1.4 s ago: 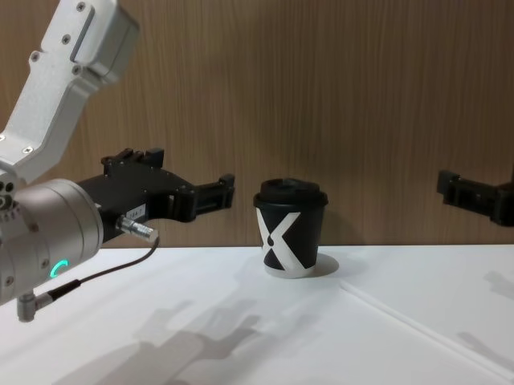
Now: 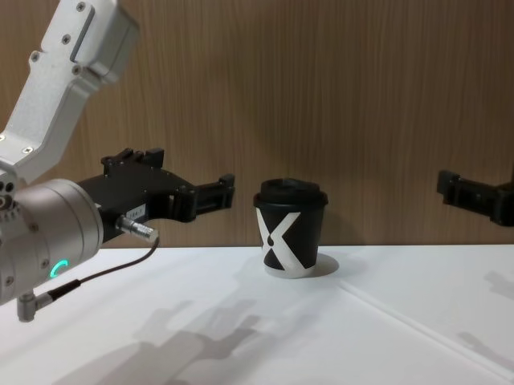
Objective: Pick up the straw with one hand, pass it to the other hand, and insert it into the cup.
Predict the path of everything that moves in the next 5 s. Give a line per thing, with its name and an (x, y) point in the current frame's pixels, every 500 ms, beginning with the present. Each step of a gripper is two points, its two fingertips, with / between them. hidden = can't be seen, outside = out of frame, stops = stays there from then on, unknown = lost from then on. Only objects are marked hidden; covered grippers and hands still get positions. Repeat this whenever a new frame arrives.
right gripper: (442, 182)/(512, 166) (446, 198)/(512, 177) (451, 214)/(511, 188) (456, 233)/(509, 203) (463, 274)/(510, 244) (459, 303)/(507, 276) (448, 333)/(497, 298) (438, 351)/(488, 314) (432, 353)/(484, 322) (432, 370)/(483, 338) (435, 367)/(476, 341)

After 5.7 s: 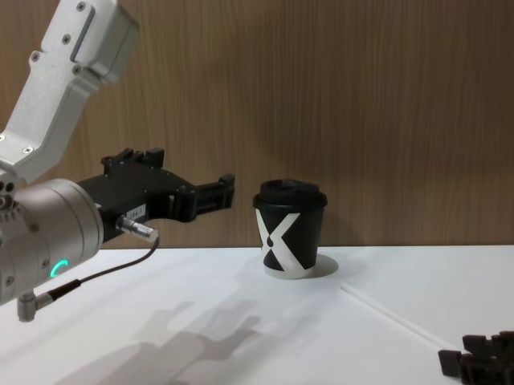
white straw: (424, 332) (422, 333) (419, 335) (412, 337) (413, 326) (422, 298) (422, 229) (408, 144) (382, 85) (359, 59) (351, 49)
left gripper: (230, 188)/(159, 157) (230, 188)/(159, 157) (230, 188)/(159, 157) (230, 188)/(159, 157) (230, 188)/(159, 157) (230, 188)/(159, 157) (230, 188)/(159, 157) (230, 188)/(159, 157) (230, 188)/(159, 157) (230, 179)/(159, 151) (226, 149)/(158, 127)
right gripper: (443, 363)/(467, 346) (446, 362)/(465, 348) (450, 361)/(463, 351) (453, 360)/(463, 353) (461, 350)/(468, 344) (476, 324)/(481, 319) (487, 259)/(490, 255) (481, 183)/(484, 178) (459, 127)/(463, 122) (436, 103)/(440, 98) (427, 94)/(431, 89)

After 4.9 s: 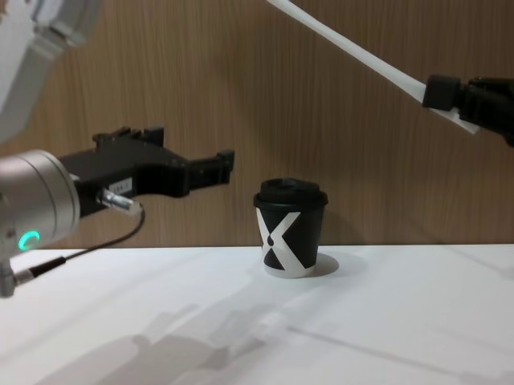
left gripper: (230, 161)/(159, 137) (211, 102)/(152, 84) (193, 43)/(144, 32) (188, 2)/(148, 0) (206, 9)/(167, 0) (228, 20)/(193, 0) (239, 19)/(206, 0) (247, 14)/(219, 0) (255, 4)/(239, 0) (256, 0)/(248, 0) (257, 0)/(251, 0)

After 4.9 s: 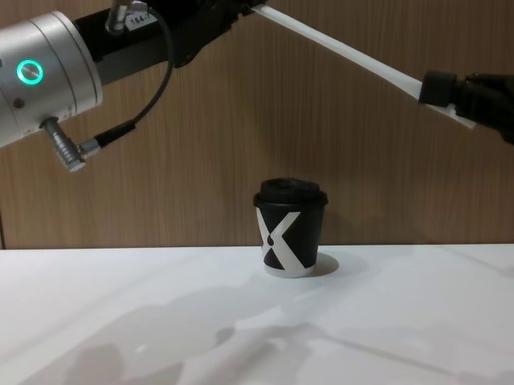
white straw: (346, 51) (337, 64) (328, 77) (316, 86) (287, 84) (260, 84) (264, 87) (269, 91) (274, 91) (280, 91) (285, 95)
left gripper: (256, 0)/(251, 0) (259, 0)/(253, 0) (262, 0)/(255, 0) (263, 0)/(256, 0) (259, 0)/(251, 0) (245, 3)/(237, 0) (255, 10)/(247, 7) (264, 18)/(256, 15) (270, 21)/(261, 17) (276, 24)/(268, 21) (282, 31)/(274, 28)
right gripper: (424, 90)/(428, 85) (417, 94)/(430, 82) (410, 98)/(432, 79) (405, 101)/(433, 76) stops

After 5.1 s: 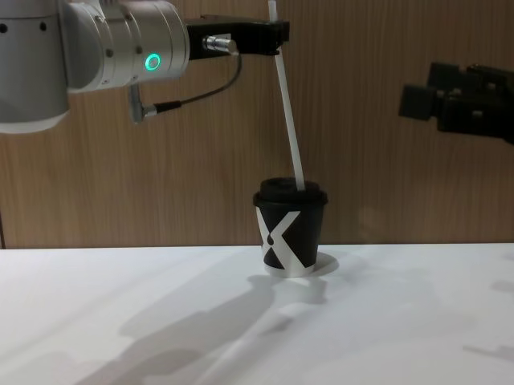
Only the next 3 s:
white straw: (286, 96) (289, 103) (307, 188) stops
left gripper: (283, 32)/(275, 29) (292, 40)/(278, 36) (311, 45)/(272, 38) (321, 48)/(264, 38) (312, 52)/(250, 40) (306, 53)/(240, 42) (308, 54)/(240, 43)
right gripper: (405, 101)/(433, 76) (405, 101)/(433, 76) (405, 101)/(433, 76) (404, 99)/(432, 75) (394, 68)/(429, 50) (380, 26)/(421, 15) (372, 7)/(418, 0)

